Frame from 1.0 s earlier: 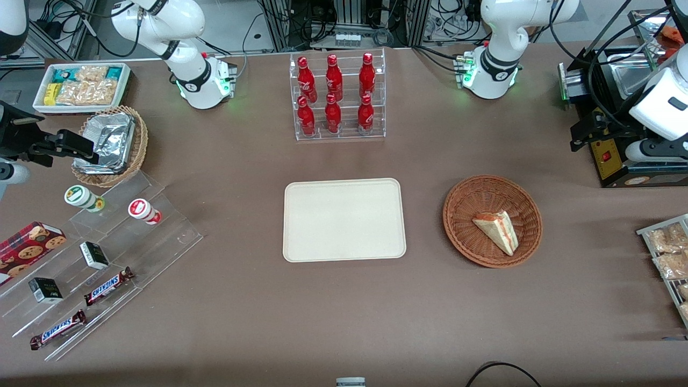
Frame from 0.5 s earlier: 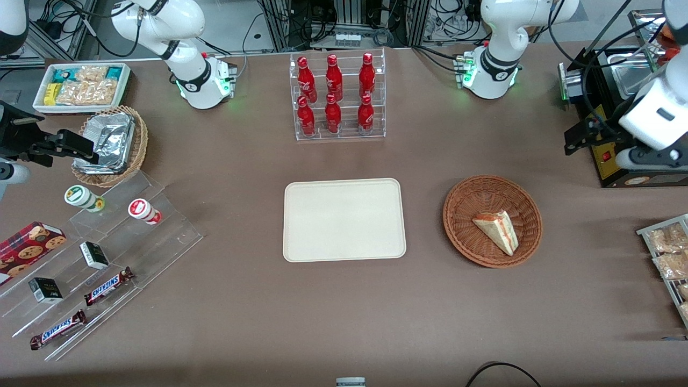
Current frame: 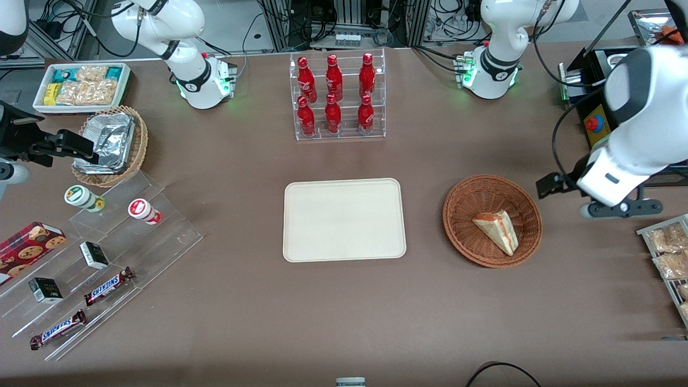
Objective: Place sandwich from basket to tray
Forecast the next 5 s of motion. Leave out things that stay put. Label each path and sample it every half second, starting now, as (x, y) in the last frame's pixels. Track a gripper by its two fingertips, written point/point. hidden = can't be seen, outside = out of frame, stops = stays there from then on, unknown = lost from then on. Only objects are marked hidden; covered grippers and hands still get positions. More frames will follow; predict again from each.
triangular sandwich: (498, 231) (498, 231) (498, 231) (498, 231) (480, 228) (458, 225) (414, 225) (365, 226) (344, 226) stops
gripper: (541, 195)/(580, 193) (513, 222)/(541, 210) (492, 226)/(516, 211) (488, 227)/(506, 215) (501, 225)/(508, 220) (470, 214)/(475, 211) (382, 201)/(388, 200) (346, 211)/(351, 211) (342, 214)/(347, 214) (331, 215)/(351, 216) (363, 216)/(399, 211)

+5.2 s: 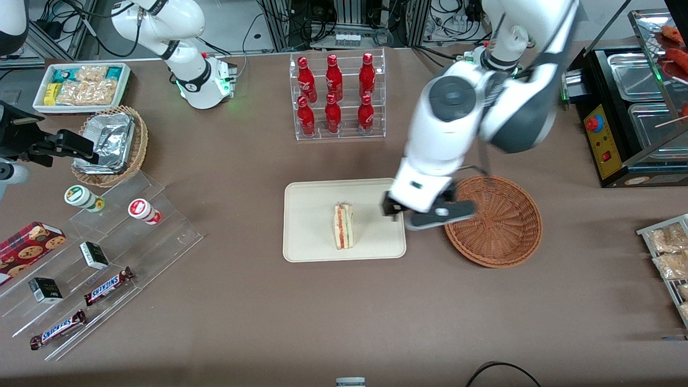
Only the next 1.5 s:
gripper: (396, 218)/(433, 210) (487, 204)/(528, 194) (534, 184)/(578, 178) (577, 168)/(622, 166)

